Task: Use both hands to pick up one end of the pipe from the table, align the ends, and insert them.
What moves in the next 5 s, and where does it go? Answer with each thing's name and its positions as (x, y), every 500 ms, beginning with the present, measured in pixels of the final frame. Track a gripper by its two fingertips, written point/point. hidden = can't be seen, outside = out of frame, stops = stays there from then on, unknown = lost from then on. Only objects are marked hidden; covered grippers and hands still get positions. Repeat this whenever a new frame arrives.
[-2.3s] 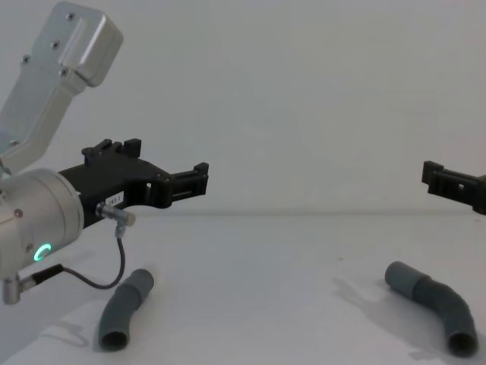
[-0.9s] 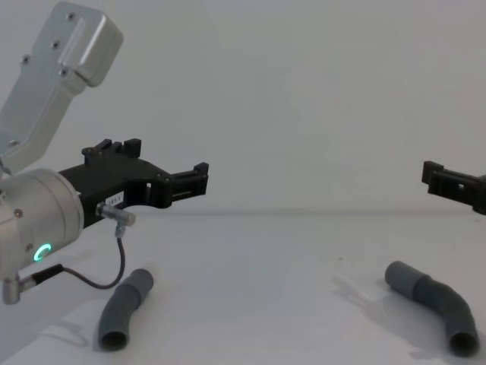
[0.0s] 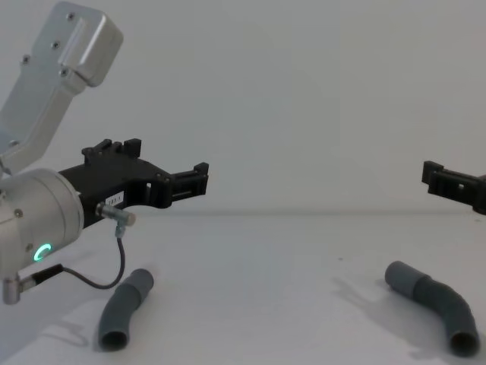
left gripper: (134, 148)/(202, 177) (129, 157)/(197, 185) (124, 165)/(192, 194) (110, 194)/(182, 219) (94, 228)/(171, 249) (78, 262)/(159, 278) (79, 266)/(160, 280) (84, 264)/(164, 275) (84, 270)/(164, 274) (81, 272)/(160, 279) (78, 274)/(156, 284)

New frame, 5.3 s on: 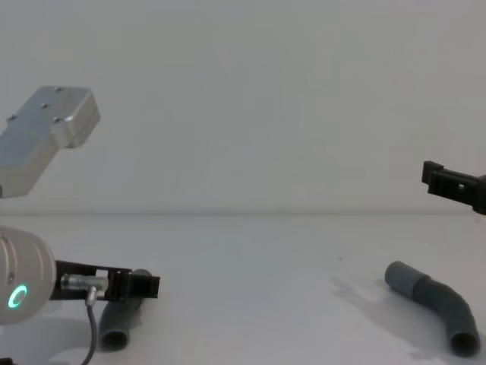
left gripper: (77, 275)/(153, 287) (82, 280)/(158, 292) (87, 284)/(163, 297) (93, 289)/(167, 302) (99, 291)/(163, 302) (118, 294)/(147, 300) (122, 295)/(144, 300) stops
right gripper: (429, 173)/(484, 156) (429, 173)/(484, 156) (429, 173)/(484, 156) (429, 173)/(484, 156) (429, 173)/(484, 156) (429, 173)/(484, 156) (429, 173)/(484, 156) (428, 176)/(484, 159) (428, 193)/(484, 176) (431, 213)/(484, 195) (429, 237)/(484, 219)

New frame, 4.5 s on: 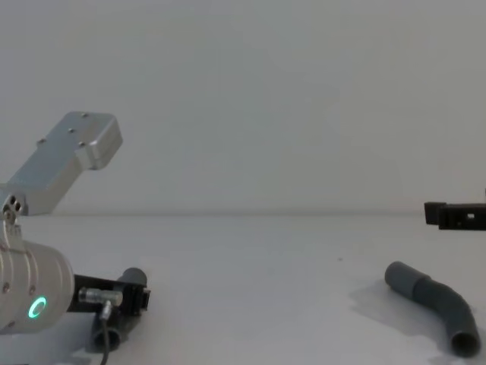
gray hose with socket end: (437, 302) (437, 302) (437, 302) (437, 302) (437, 302) (437, 302) (438, 302) (441, 301) (443, 300) (446, 300) (448, 300)
right gripper: (431, 213)/(484, 195) (429, 237)/(484, 219) (426, 262)/(484, 243) (424, 280)/(484, 260) (421, 289)/(482, 269) (418, 298)/(480, 278) (419, 303)/(476, 284) (428, 301)/(468, 286) (436, 299)/(461, 288) (442, 297)/(457, 290) (443, 297)/(456, 290)

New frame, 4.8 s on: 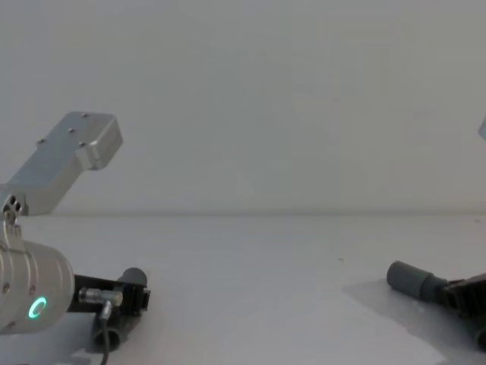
gray hose with white connector: (121, 305) (121, 305) (124, 300) (142, 258) (162, 216) (184, 191) (196, 186) (198, 187) (193, 198) (189, 215) (188, 226)
left gripper: (122, 295)/(144, 300) (122, 295)/(144, 300) (125, 290)/(147, 296) (145, 246)/(166, 256) (166, 204)/(186, 217) (188, 177)/(208, 194) (203, 172)/(222, 191) (206, 171)/(223, 193) (201, 182)/(218, 205) (197, 199)/(213, 223) (197, 210)/(211, 234)

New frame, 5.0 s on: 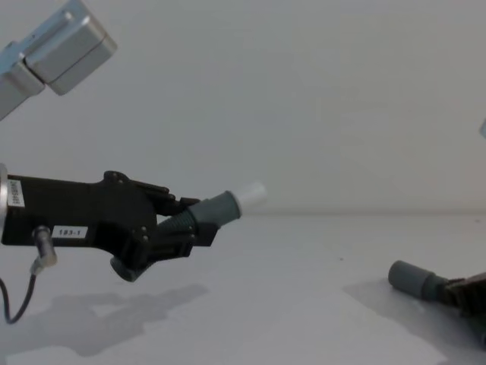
gray hose with white connector: (188, 226) (190, 224) (194, 217) (201, 212) (206, 216) (211, 220) (214, 220) (221, 220) (229, 220) (235, 221) (237, 218)
gray hose with socket end: (448, 300) (446, 267) (437, 239) (428, 234) (425, 225) (423, 217) (422, 217) (420, 216) (422, 209) (424, 197) (423, 195)
left gripper: (197, 210)/(211, 234) (199, 208)/(213, 233) (204, 202)/(216, 227) (212, 195)/(223, 221) (217, 199)/(227, 227) (222, 202)/(231, 232) (225, 202)/(232, 234) (232, 202)/(239, 234) (239, 203)/(246, 235) (245, 203)/(252, 235) (248, 201)/(255, 233)
right gripper: (443, 295)/(455, 288) (438, 262)/(449, 253) (432, 235)/(441, 224) (427, 233)/(431, 219) (427, 226)/(430, 209) (427, 218)/(429, 200) (428, 220)/(429, 200) (426, 219)/(427, 198) (427, 212)/(428, 192) (430, 200)/(431, 179) (428, 196)/(430, 176)

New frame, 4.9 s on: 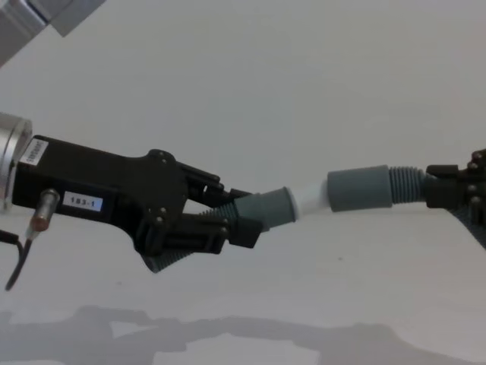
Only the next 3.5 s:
gray hose with white connector: (238, 219) (234, 214) (231, 214) (231, 220) (232, 225) (232, 226) (229, 226) (227, 226)
gray hose with socket end: (424, 194) (418, 200) (419, 202) (418, 195) (416, 190) (410, 191) (406, 194) (405, 196)
left gripper: (248, 202)/(255, 233) (245, 198)/(252, 230) (243, 197)/(249, 230) (243, 201)/(250, 235) (244, 204)/(252, 239) (244, 204)/(251, 238) (240, 204)/(248, 238) (239, 205)/(247, 239)
right gripper: (430, 195)/(431, 174) (423, 202)/(424, 181) (423, 205)/(424, 184) (424, 193)/(425, 172) (423, 185)/(425, 163) (416, 190)/(417, 168) (413, 194)/(413, 171) (411, 196)/(411, 173)

